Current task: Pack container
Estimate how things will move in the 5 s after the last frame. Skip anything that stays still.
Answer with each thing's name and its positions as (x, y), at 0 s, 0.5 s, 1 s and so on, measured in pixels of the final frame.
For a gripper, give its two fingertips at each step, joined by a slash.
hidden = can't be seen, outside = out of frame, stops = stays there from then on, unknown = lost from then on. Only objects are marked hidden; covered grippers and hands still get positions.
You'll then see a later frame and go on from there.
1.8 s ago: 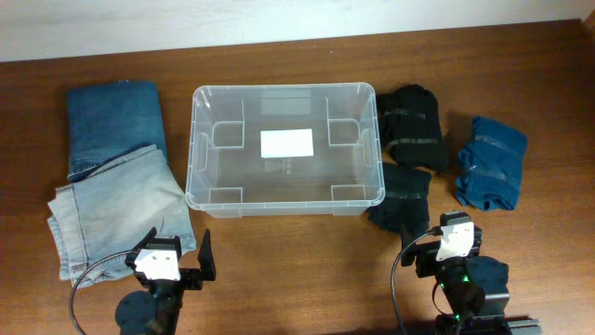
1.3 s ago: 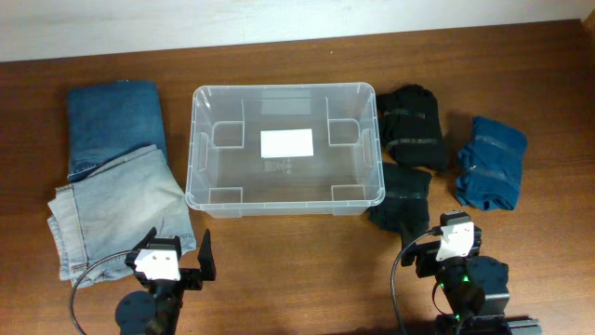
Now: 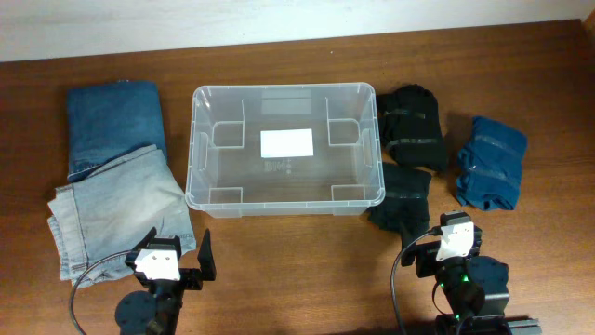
light blue folded jeans: (122, 215) (122, 215) (122, 215) (122, 215) (122, 215) (125, 212) (129, 208) (134, 204) (139, 199) (144, 194) (147, 193)
left gripper: (154, 228)/(207, 229) (158, 227)/(210, 230) (140, 228)/(183, 232) (109, 231)/(136, 234) (78, 233)/(89, 237) (72, 237)/(75, 242) (83, 241)/(83, 249) (95, 246)/(91, 255) (102, 236)/(98, 249) (109, 226)/(104, 244) (112, 226)/(107, 244)

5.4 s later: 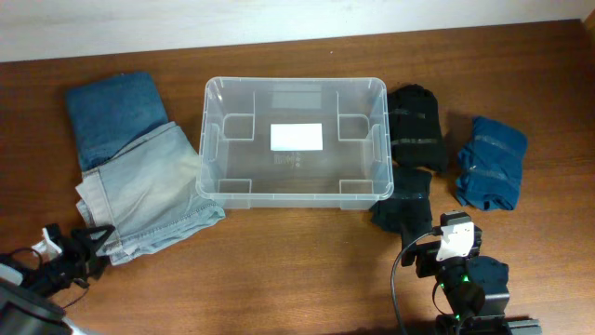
light blue folded jeans: (149, 194) (135, 188) (122, 183) (136, 100) (308, 97) (344, 124) (316, 138) (305, 144) stops
left gripper: (114, 227)/(109, 244) (100, 213)/(96, 227) (86, 199)/(84, 210) (129, 118)/(131, 127) (295, 99)/(295, 106) (343, 114)/(343, 120) (275, 120)/(272, 128) (197, 128)/(192, 139) (112, 138)/(107, 151) (94, 156)/(87, 168) (102, 147)/(96, 160)

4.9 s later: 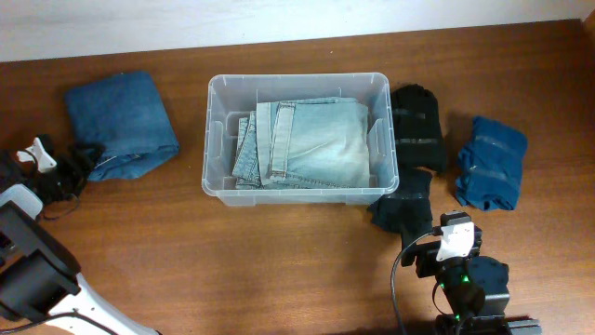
light blue folded jeans: (305, 144) (305, 144) (305, 144) (305, 144) (305, 144) (305, 144) (300, 149) (294, 157) stops
dark blue folded jeans: (120, 125) (120, 125) (132, 129) (131, 115) (180, 94) (285, 112) (287, 138) (262, 152) (257, 155) stops
clear plastic bin: (300, 139) (300, 139) (300, 139) (300, 139) (300, 139) (300, 139) (295, 143) (286, 151) stops
left gripper: (103, 148)/(98, 160) (97, 145)/(91, 160) (104, 150)/(99, 162) (104, 129)/(101, 139) (163, 93)/(164, 103) (277, 107)/(277, 117) (274, 126)/(276, 145) (233, 131)/(239, 163) (223, 135)/(225, 169) (256, 151)/(251, 175) (216, 117)/(218, 153)

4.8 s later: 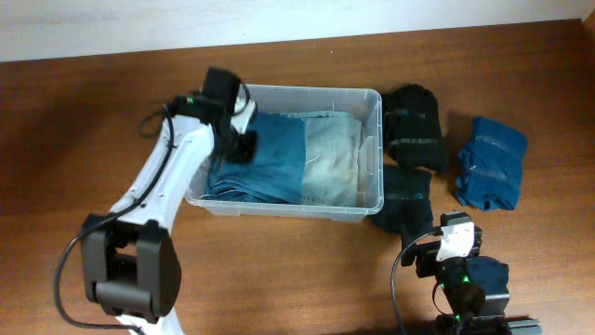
blue taped garment bundle: (491, 164) (491, 164) (491, 164) (491, 164) (491, 164) (489, 163) (466, 140) (399, 111) (336, 128) (327, 149) (329, 154)
left gripper: (256, 134)/(252, 160) (157, 92)/(166, 142) (113, 126)/(132, 177) stops
right gripper: (403, 223)/(456, 212) (402, 222)/(455, 210) (376, 234)/(424, 211) (403, 197)/(405, 158) (473, 184)/(475, 166) (509, 181)/(512, 173) (480, 169)/(481, 158) (414, 142)/(414, 132) (353, 147)/(354, 138) (349, 154)/(352, 134) (378, 158)/(382, 125)

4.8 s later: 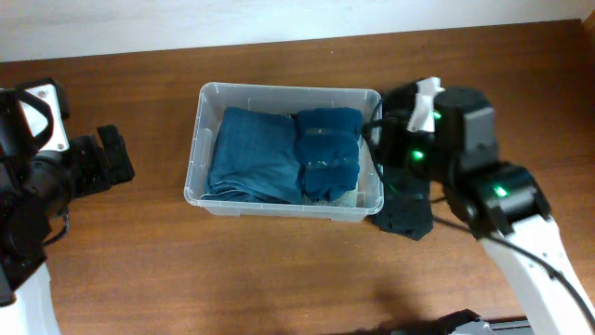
larger black taped garment bundle: (414, 128) (414, 128) (414, 128) (418, 126) (428, 124) (344, 112) (326, 128) (308, 145) (297, 155) stops
right gripper: (370, 160)/(375, 123) (391, 156)/(394, 128) (411, 151)/(413, 133) (427, 144)/(428, 132) (433, 132)/(434, 123) (351, 138)/(353, 128) (351, 153)/(354, 133) (351, 168)/(355, 138) (376, 177)/(382, 145) (401, 199)/(407, 173) (422, 219)/(428, 200)

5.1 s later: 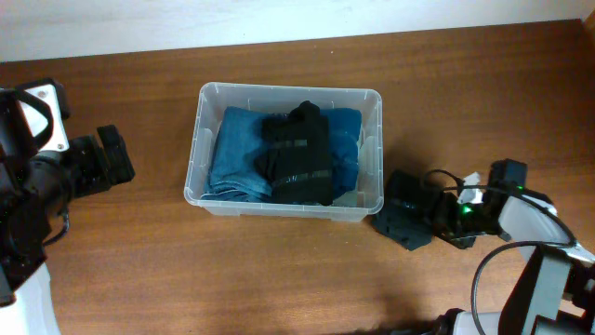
larger black taped garment bundle: (297, 155) (297, 155) (297, 155) (299, 156) (305, 156) (310, 156) (310, 156) (301, 152) (289, 147) stops
smaller black taped garment bundle: (407, 208) (404, 164) (380, 124) (271, 133) (257, 151) (261, 151) (259, 152) (247, 155) (233, 157) stops
right gripper: (417, 217)/(422, 201) (408, 183)/(411, 171) (381, 153)/(383, 143) (282, 150)/(281, 139) (275, 160)/(272, 138) (294, 162)/(290, 130) (276, 163)/(272, 133) (268, 166)/(264, 136) (263, 170)/(257, 139) (278, 165)/(273, 128) (334, 178)/(324, 134)

